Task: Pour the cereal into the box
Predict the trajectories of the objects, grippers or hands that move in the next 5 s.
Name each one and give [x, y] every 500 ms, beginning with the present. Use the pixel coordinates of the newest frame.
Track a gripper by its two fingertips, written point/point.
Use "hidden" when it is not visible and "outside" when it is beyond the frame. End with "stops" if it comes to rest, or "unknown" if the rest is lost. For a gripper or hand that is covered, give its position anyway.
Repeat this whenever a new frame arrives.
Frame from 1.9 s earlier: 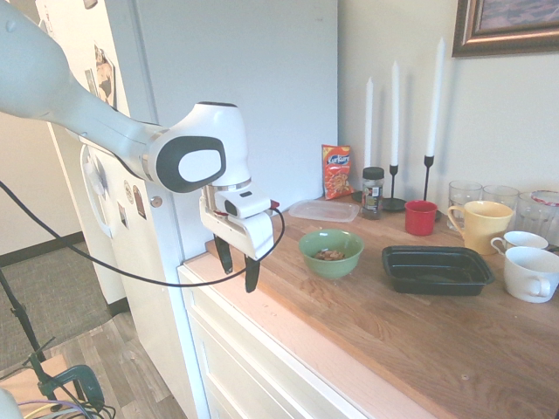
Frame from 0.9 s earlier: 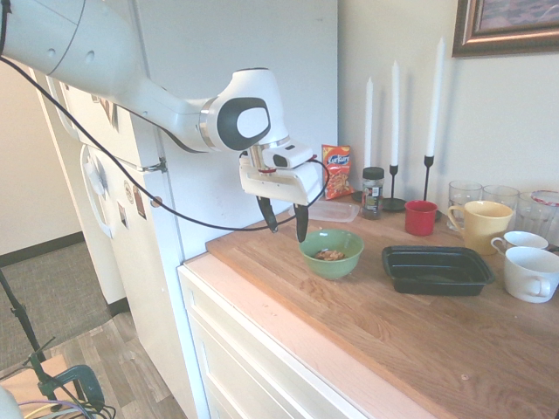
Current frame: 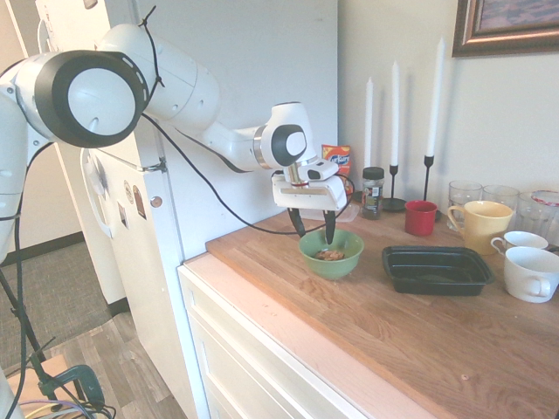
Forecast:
green bowl: [331, 253] [331, 253] [328, 251] [329, 250] [335, 244] [365, 215] [392, 195] [403, 207] [395, 218] [392, 218] [389, 215]
brown cereal pieces: [329, 257] [329, 256] [326, 254] [327, 253] [334, 250] [363, 223] [390, 204] [403, 219] [399, 234] [399, 238] [401, 247]
robot gripper: [303, 239]/[329, 244] [298, 245]/[318, 252] [302, 247]/[313, 253] [306, 248]/[311, 252] [308, 238]/[314, 243] [335, 209]/[340, 214] [360, 187]/[366, 191] [376, 191]/[381, 194] [374, 197]/[380, 200] [373, 194]/[379, 197] [370, 190]/[376, 194]

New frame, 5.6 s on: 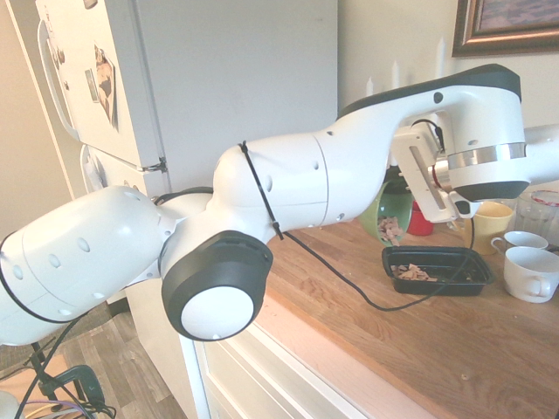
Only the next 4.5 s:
green bowl: [384, 212] [391, 214] [400, 218] [403, 220] [402, 214] [393, 196] [379, 191] [365, 195] [355, 209] [337, 219]
brown cereal pieces: [404, 258] [407, 263] [411, 269] [414, 274] stops
robot gripper: [368, 186]/[373, 189] [378, 186]/[383, 189] [391, 188]/[396, 191] [395, 189]/[400, 193] [390, 187]/[395, 191] [368, 177]/[374, 182] [351, 182]/[356, 187] [339, 191]/[345, 196] [331, 206]/[337, 210] [314, 218]/[320, 221]

